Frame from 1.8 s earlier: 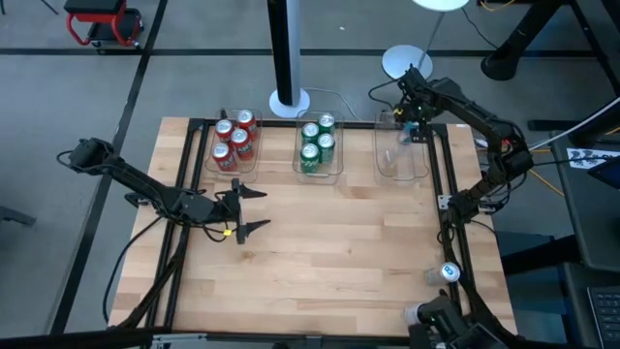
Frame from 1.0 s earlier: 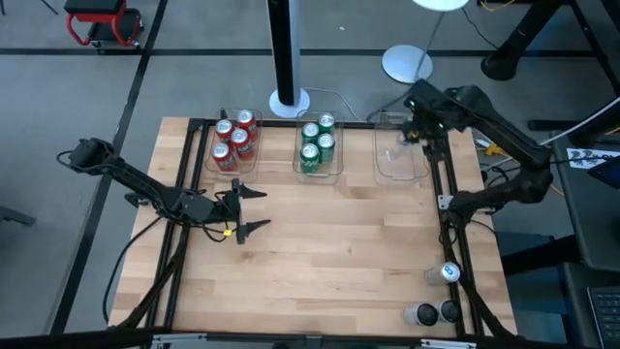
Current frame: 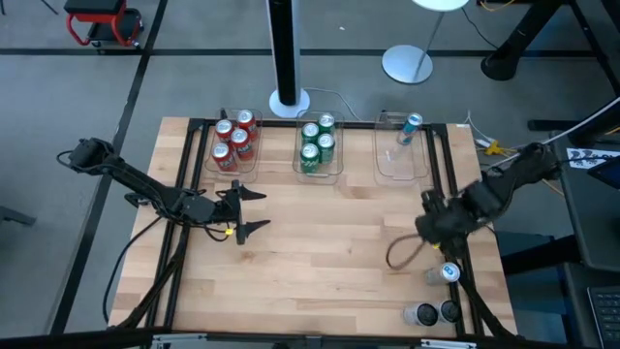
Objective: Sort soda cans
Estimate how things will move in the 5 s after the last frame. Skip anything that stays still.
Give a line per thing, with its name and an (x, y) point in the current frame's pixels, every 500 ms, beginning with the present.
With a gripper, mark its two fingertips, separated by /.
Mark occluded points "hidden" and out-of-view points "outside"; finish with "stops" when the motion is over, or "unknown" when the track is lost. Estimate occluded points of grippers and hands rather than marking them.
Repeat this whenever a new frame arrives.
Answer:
robot's right gripper: (434, 244)/(424, 221) (461, 278)/(453, 253) (458, 287)/(449, 262) (452, 286)/(444, 261) (452, 287)/(444, 263) (450, 282)/(444, 265) (452, 277)/(446, 261) (428, 255)/(422, 240) (405, 212)/(398, 199) (387, 174)/(381, 161) (396, 140)/(393, 125)

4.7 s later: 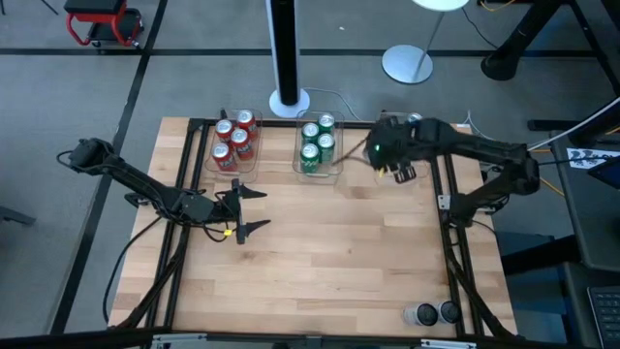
robot's left gripper: (267, 196)/(270, 220) (267, 196)/(270, 220) (267, 186)/(273, 210) (266, 179)/(273, 202) stops
robot's right gripper: (387, 157)/(382, 142) (404, 134)/(401, 120) (403, 126)/(400, 112) (402, 129)/(398, 118) (398, 132)/(394, 120) (399, 132)/(396, 119) (399, 132)/(395, 119) (402, 135)/(397, 119) (405, 126)/(400, 110) (398, 140)/(389, 121) (386, 193)/(373, 173)

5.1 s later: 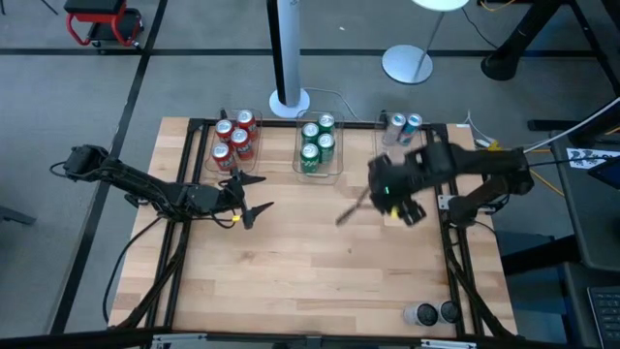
silver can with black top: (442, 311) (442, 311) hidden hidden hidden hidden hidden hidden (441, 287) (414, 264) hidden
robot's right gripper: (387, 206)/(374, 186) (406, 262)/(393, 238) (437, 309)/(426, 282) (453, 331)/(444, 303) (452, 330)/(445, 303) (453, 327)/(446, 300) (450, 323)/(442, 298) (452, 317)/(446, 297) (458, 299)/(453, 280) (426, 277)/(422, 258) (396, 234)/(390, 217)

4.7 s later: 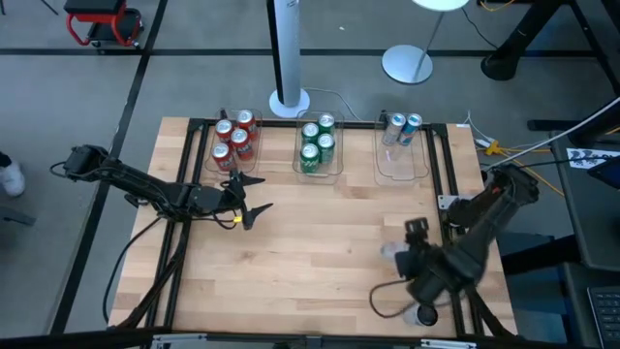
silver can with black top: (400, 253) hidden hidden hidden (389, 143) stops
robot's right gripper: (410, 261)/(406, 243) (391, 214)/(384, 198) (391, 157)/(386, 140) (401, 145)/(398, 130) (399, 144)/(397, 130) (397, 147)/(395, 133) (396, 148)/(393, 128) (402, 136)/(398, 112) (406, 183)/(398, 155) (412, 264)/(399, 235) (419, 318)/(404, 286)

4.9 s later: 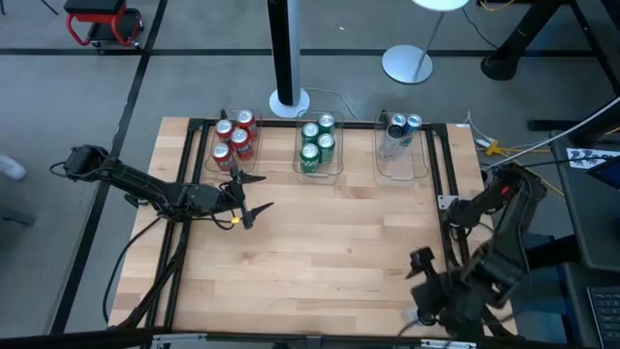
silver can with black top: (420, 314) (420, 314) (420, 314) (420, 314) (415, 304) (394, 253) (382, 190) hidden (391, 151) (389, 158) (389, 158)
robot's right gripper: (421, 310)/(406, 279) (426, 337)/(412, 304) (429, 335)/(415, 304) (429, 330)/(416, 300) (425, 323)/(415, 305) (403, 268)/(394, 252) (387, 198)/(382, 181) (398, 157)/(395, 140) (406, 157)/(403, 142) (394, 167)/(390, 153) (393, 169)/(387, 147)

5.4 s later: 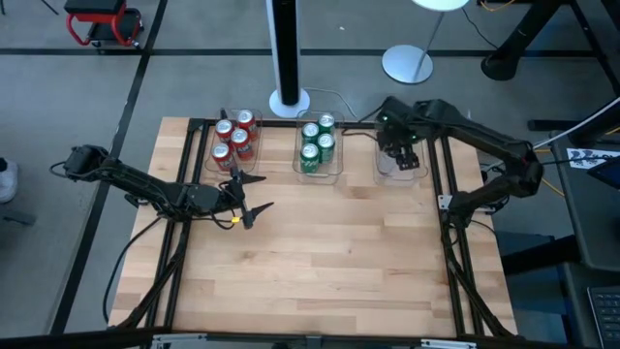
robot's left gripper: (267, 179)/(273, 202) (267, 179)/(273, 202) (267, 180)/(273, 203) (267, 180)/(273, 203) (268, 184)/(273, 208) (267, 184)/(272, 208) (256, 186)/(258, 210) (244, 176)/(247, 199) stops
robot's right gripper: (395, 155)/(391, 132) (376, 160)/(369, 136) (365, 188)/(362, 168) (372, 205)/(370, 186) (379, 212)/(378, 194) (383, 204)/(387, 186) (383, 207)/(386, 189) (384, 208)/(388, 190) stops

